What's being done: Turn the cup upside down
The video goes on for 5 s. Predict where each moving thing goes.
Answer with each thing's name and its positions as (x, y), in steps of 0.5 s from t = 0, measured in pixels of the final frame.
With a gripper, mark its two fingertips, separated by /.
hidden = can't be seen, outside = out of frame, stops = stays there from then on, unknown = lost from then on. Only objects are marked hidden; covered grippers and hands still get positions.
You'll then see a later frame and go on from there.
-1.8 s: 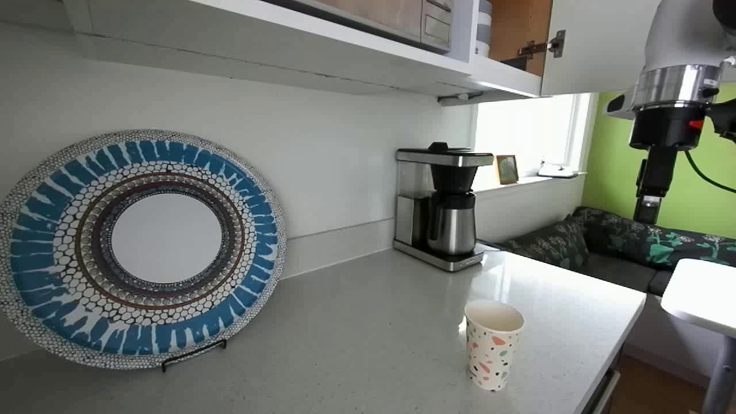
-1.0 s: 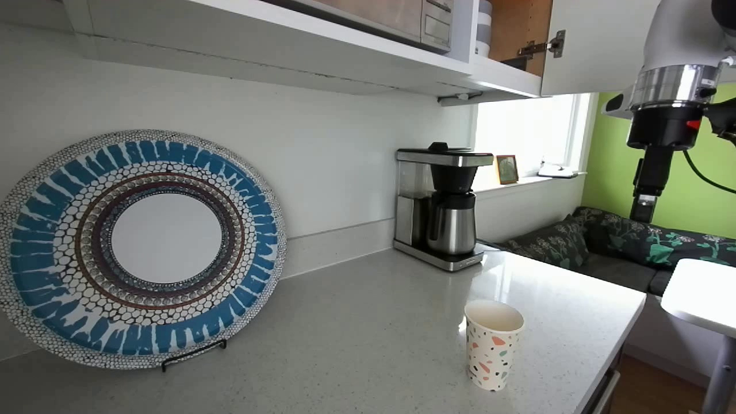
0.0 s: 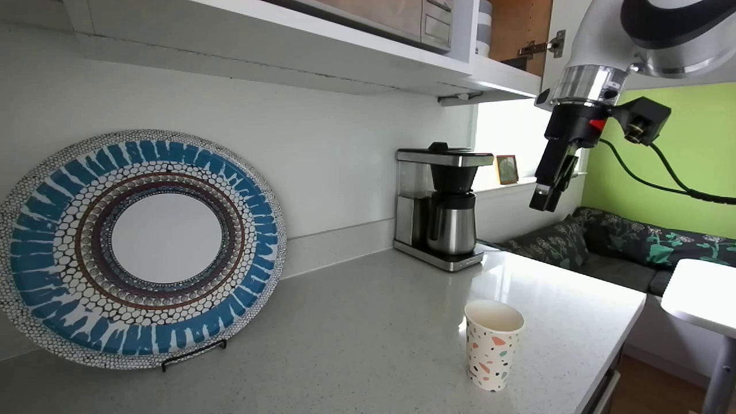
gripper: (546, 211)/(536, 211) (533, 216)/(521, 217) (533, 216)/(521, 216) (533, 219)/(521, 221) (526, 240)/(516, 249) (518, 247)/(507, 258) (514, 260)/(502, 272) (505, 280)/(493, 294) (504, 294)/(493, 311) (494, 300)/(483, 313) (490, 309)/(486, 313)

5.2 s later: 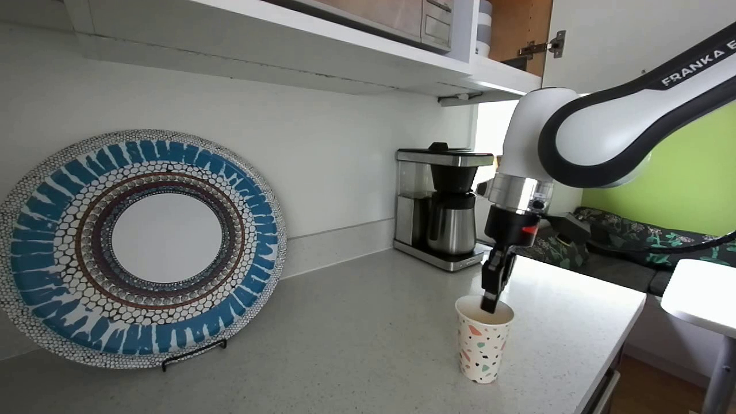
patterned paper cup: (483, 337) (486, 322) (504, 293) (517, 288) (518, 291) (519, 301) (518, 312) stops
gripper: (488, 310)/(487, 310) (486, 294)/(486, 295) (504, 268)/(504, 269) (515, 261)/(515, 262) (517, 270)/(516, 271) (523, 273)/(520, 284) (527, 267)/(516, 298) (539, 278)/(512, 307) (534, 280)/(497, 298) (539, 283)/(496, 293) (548, 275)/(502, 277)

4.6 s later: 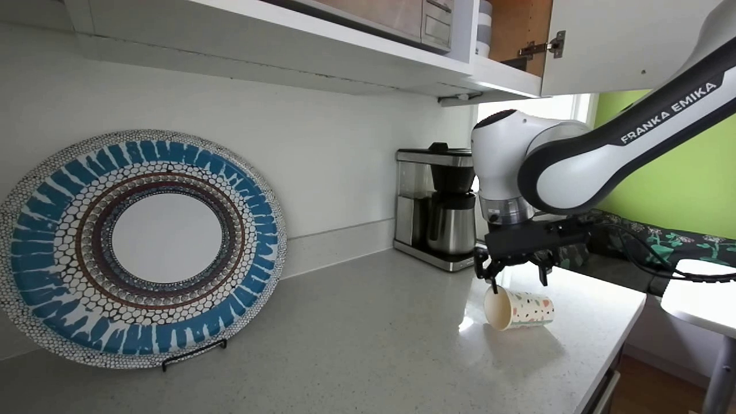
gripper: (541, 282)/(497, 290) (549, 275)/(502, 276) (551, 276)/(504, 275) (551, 276)/(504, 275) (582, 281)/(532, 279) (579, 289)/(534, 281) (583, 303)/(542, 291) (579, 310)/(543, 295) (569, 316)/(536, 298) (558, 319)/(528, 299) (550, 323)/(522, 302)

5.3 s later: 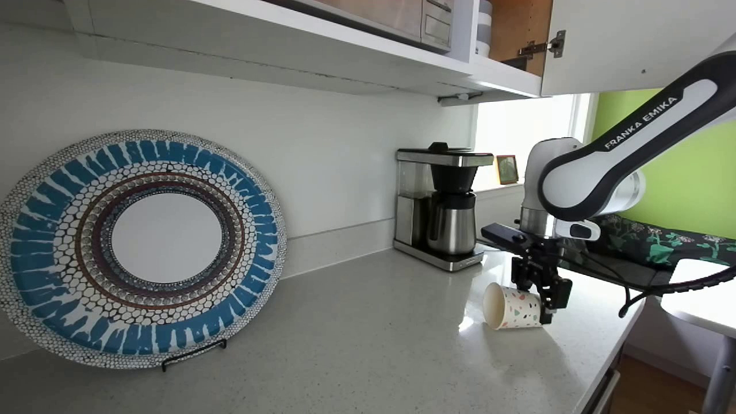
patterned paper cup: (514, 308) (511, 302) (509, 284) (515, 270) (510, 266) (506, 270) (504, 283) (503, 290) stops
gripper: (545, 323)/(524, 307) (542, 314)/(521, 300) (540, 287)/(516, 275) (544, 258)/(518, 252) (531, 250)/(505, 248) (520, 251)/(494, 251) (517, 262)/(491, 261) (520, 264)/(492, 263) (523, 263)/(484, 259) (527, 255)/(490, 249) (525, 237)/(488, 231)

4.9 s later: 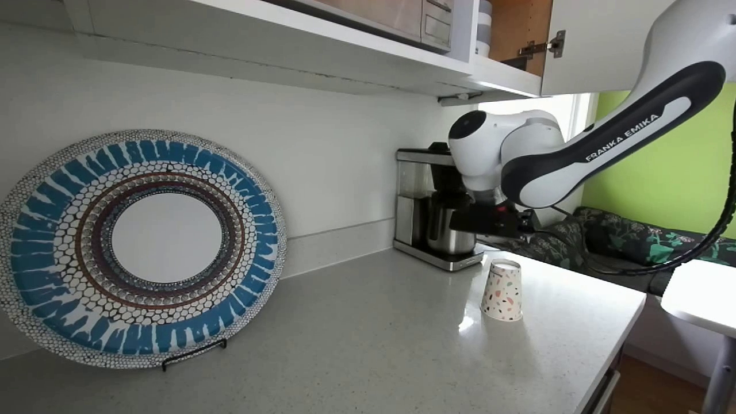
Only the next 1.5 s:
gripper: (526, 239)/(489, 234) (516, 227)/(478, 223) (522, 221)/(484, 223) (528, 219)/(495, 223)

